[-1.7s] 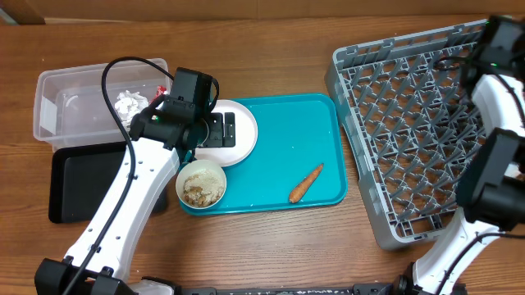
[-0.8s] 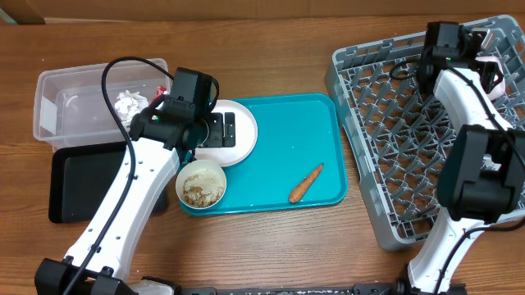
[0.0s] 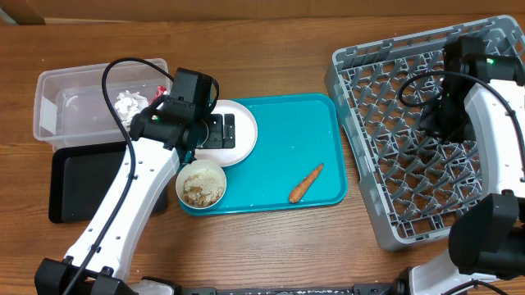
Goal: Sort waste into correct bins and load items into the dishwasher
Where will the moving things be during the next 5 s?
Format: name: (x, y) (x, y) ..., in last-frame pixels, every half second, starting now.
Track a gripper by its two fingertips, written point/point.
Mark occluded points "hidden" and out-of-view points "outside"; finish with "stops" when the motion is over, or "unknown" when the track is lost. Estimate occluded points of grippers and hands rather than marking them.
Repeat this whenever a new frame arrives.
orange carrot: (306, 184) (306, 184) (306, 184) (306, 184) (306, 184) (306, 184) (306, 184) (299, 178) (273, 160) (191, 113) (146, 153)
robot's left gripper: (186, 133)/(229, 132) (186, 133)/(228, 132) (186, 133)/(228, 132) (188, 133)/(230, 132) (249, 138)/(286, 157) (280, 162)/(306, 189) (283, 175)/(303, 199) (293, 177)/(298, 182) (282, 161)/(287, 164) (184, 117)/(190, 117) (147, 152)/(153, 150)
robot's right gripper: (434, 138)/(444, 140) (398, 180)/(403, 181) (384, 178)/(389, 178) (376, 167)/(387, 169) (399, 127)/(442, 139) (408, 126)/(449, 142) stops

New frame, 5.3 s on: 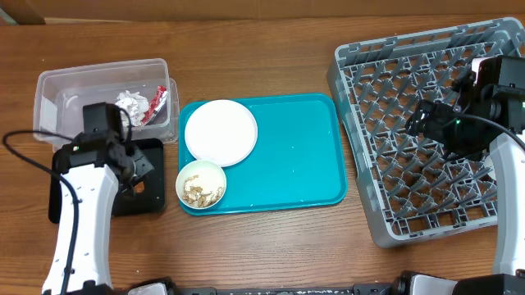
orange carrot: (128, 175) (129, 180) (126, 186) (120, 189) stops
small white bowl: (201, 184) (201, 184) (201, 184) (201, 184) (201, 183) (203, 183) (204, 182) (201, 184) (194, 181) (161, 170) (138, 163)
rice and peanut food scraps: (202, 189) (202, 189) (202, 189) (202, 189) (202, 189) (203, 188) (205, 188) (202, 189) (195, 187) (161, 177) (136, 172)
robot's left gripper: (130, 179)/(135, 175) (128, 186)/(132, 181) (131, 192)/(135, 187) (113, 207)/(129, 189) (166, 155)/(187, 146) (221, 172)/(241, 169) (229, 182)/(231, 181) (227, 180)/(227, 180) (222, 182)/(222, 182) (184, 162)/(184, 162) (155, 153)/(156, 153)

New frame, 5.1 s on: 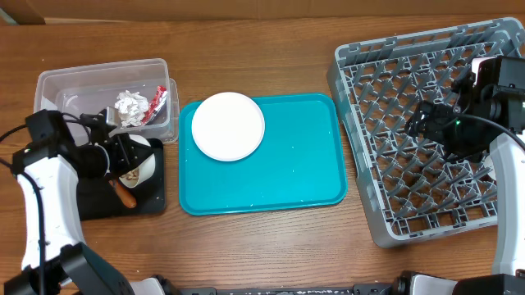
small white bowl: (135, 161) (140, 161) (141, 161) (135, 159) (130, 157) (125, 157) (121, 157) (121, 156) (121, 157) (127, 161) (166, 147)
rice and peanut food scraps: (131, 171) (135, 175) (137, 178) (136, 180) (135, 181) stops
robot's left gripper: (152, 150)/(152, 150) (158, 148)/(158, 148) (142, 150)/(142, 150) (138, 144)/(138, 144) (135, 143)/(135, 143) (126, 147)/(126, 147) (125, 144)/(125, 144) (122, 143)/(122, 143) (123, 144)/(123, 144) (127, 148)/(127, 148) (144, 147)/(144, 147)

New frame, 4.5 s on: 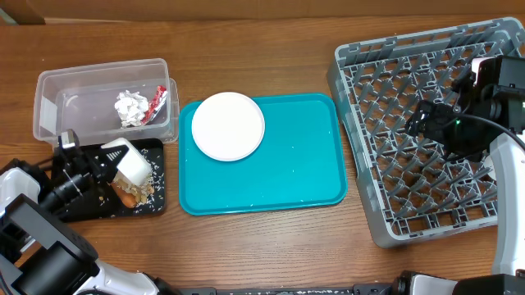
small white bowl: (127, 161) (166, 147) (205, 133) (256, 120) hidden (278, 145) stops
robot's left gripper: (127, 148)/(127, 148) (144, 147)/(144, 147) (189, 124)/(189, 124) (276, 130)/(276, 130) (298, 159)/(299, 159) (281, 158)/(297, 170) (204, 126)/(227, 126) (115, 147)/(142, 131) stops
robot's right gripper: (407, 127)/(448, 143) (407, 127)/(448, 143) (407, 127)/(448, 143) (407, 127)/(448, 143) (407, 128)/(448, 144) (407, 128)/(448, 144) (380, 119)/(420, 128) (306, 135)/(343, 128) (292, 146)/(321, 143) (292, 154)/(317, 152) (300, 157)/(309, 156)

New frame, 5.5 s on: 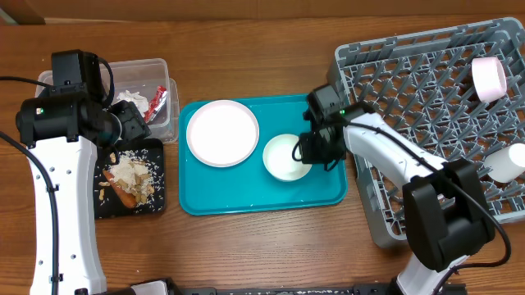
small white bowl: (287, 157) hidden (513, 29) (500, 48) (486, 70) (476, 64) hidden hidden (423, 79) stops
pale pink plate: (222, 134) (222, 134) (222, 134) (222, 134) (222, 134) (222, 134) (222, 134) (222, 134) (222, 134) (244, 114) (280, 82)
small pink bowl: (489, 79) (489, 79) (489, 79) (489, 79) (489, 79) (485, 80) (480, 80) stops
robot's right gripper: (310, 157)/(310, 157) (367, 61)/(367, 61) (518, 42)/(519, 43) (503, 76)/(503, 76) (494, 97)/(494, 97) (471, 92)/(474, 93) (433, 97)/(460, 101) (371, 66)/(407, 69) (274, 119)/(300, 111) (250, 136)/(269, 129) (263, 136)/(264, 136)

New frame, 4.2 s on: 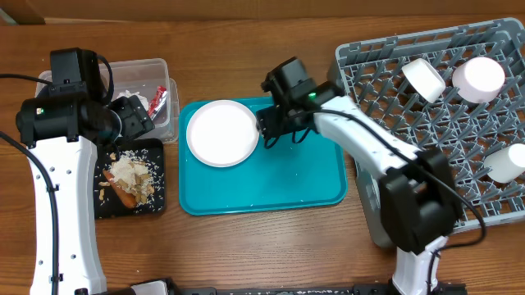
pale pink plate: (222, 134) (258, 102) (294, 70) (330, 38) (459, 23) (432, 54) (416, 52) (402, 59) (401, 69) (409, 68) (409, 68)
robot's right gripper: (259, 130)/(282, 122) (253, 138)/(267, 133) (276, 132)/(277, 132) (383, 39)/(384, 39) (475, 45)/(476, 46) (455, 84)/(455, 84) (431, 79)/(432, 79) (421, 84)/(422, 84) (403, 88)/(434, 91) (381, 98)/(423, 101) (389, 130)/(404, 131)

